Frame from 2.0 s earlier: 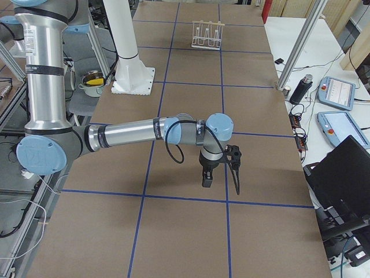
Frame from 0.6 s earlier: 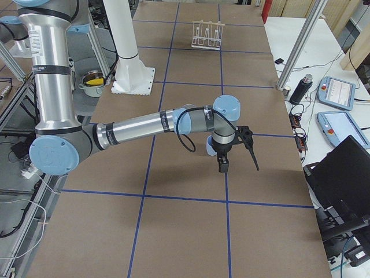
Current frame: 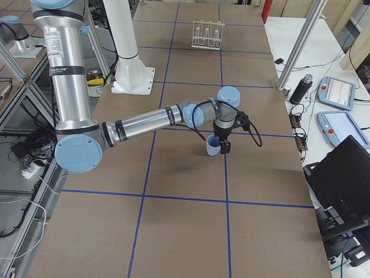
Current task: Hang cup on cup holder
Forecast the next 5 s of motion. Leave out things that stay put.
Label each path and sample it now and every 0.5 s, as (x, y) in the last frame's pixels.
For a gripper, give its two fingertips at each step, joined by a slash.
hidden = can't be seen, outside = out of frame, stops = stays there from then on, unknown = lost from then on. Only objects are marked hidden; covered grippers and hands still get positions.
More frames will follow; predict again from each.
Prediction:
light blue cup: (213, 145) (213, 145) (213, 145) (213, 145) (212, 138) (211, 129) hidden hidden hidden (187, 39) (185, 33)
robot's left gripper: outside outside outside outside outside outside outside outside (221, 5)/(222, 1) (208, 14)/(211, 3) (195, 19)/(199, 5)
robot's right gripper: (216, 137)/(222, 152) (215, 134)/(220, 149) (218, 138)/(223, 153) (215, 141)/(219, 156) (211, 144)/(213, 153) (212, 141)/(212, 141) (215, 106)/(216, 107) (210, 73)/(210, 74) (197, 56)/(197, 56) (186, 46)/(186, 46) (186, 37)/(186, 38)

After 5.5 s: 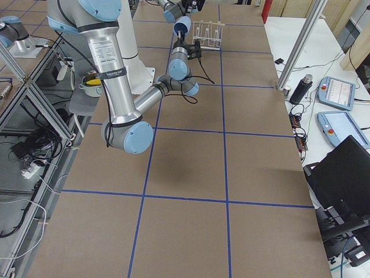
light blue cup: (182, 26) (181, 26) (180, 25) (180, 25) (179, 25) (179, 25) (181, 26) (184, 26) (199, 24) (209, 19) (216, 13)
robot's left gripper: (189, 23)/(194, 8) (184, 26)/(189, 12) (181, 27)/(186, 13) (180, 28)/(186, 14) (179, 27)/(184, 15) (178, 26)/(183, 15) (178, 26)/(182, 15) (180, 26)/(184, 16) (195, 22)/(198, 13) (208, 15)/(211, 10) outside
robot's right gripper: (183, 33)/(183, 34) (181, 33)/(182, 33) (181, 33)/(181, 34) (180, 33)/(180, 33) (179, 33)/(179, 34) (181, 33)/(181, 34) (181, 29)/(183, 42) (192, 33)/(195, 49) (215, 54)/(220, 70) (237, 75)/(240, 93) (254, 98)/(258, 116)

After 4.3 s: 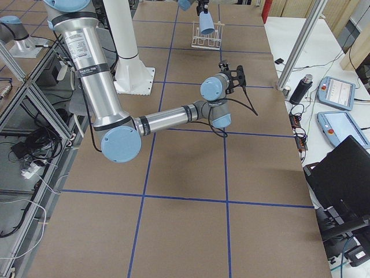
light blue cup: (206, 23) (213, 16) (219, 10) (225, 3) (223, 6) (221, 11) (220, 15) (219, 19) (218, 23) (217, 28) (217, 32)
robot's left gripper: (202, 20)/(206, 13) (212, 8)/(216, 4) outside outside outside (221, 3)/(222, 6) (214, 8)/(215, 12) (215, 13)/(216, 17) (217, 15)/(217, 20) (218, 17)/(219, 22) (220, 20)/(221, 25)
robot's right gripper: (228, 65)/(232, 82) (244, 86)/(247, 105) (260, 111)/(265, 128) (249, 132)/(255, 148) (244, 144)/(250, 160) (240, 147)/(246, 163) (236, 149)/(241, 166) stops

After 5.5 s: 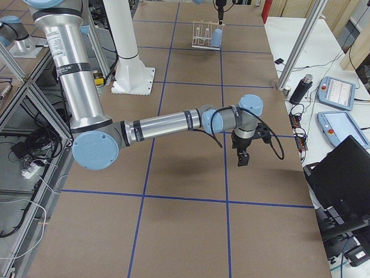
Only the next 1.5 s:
robot's left gripper: (220, 18)/(221, 24) (223, 2)/(223, 8) outside outside
robot's right gripper: (234, 149)/(240, 165) (231, 152)/(236, 168) (227, 159)/(230, 177) (222, 167)/(223, 187)

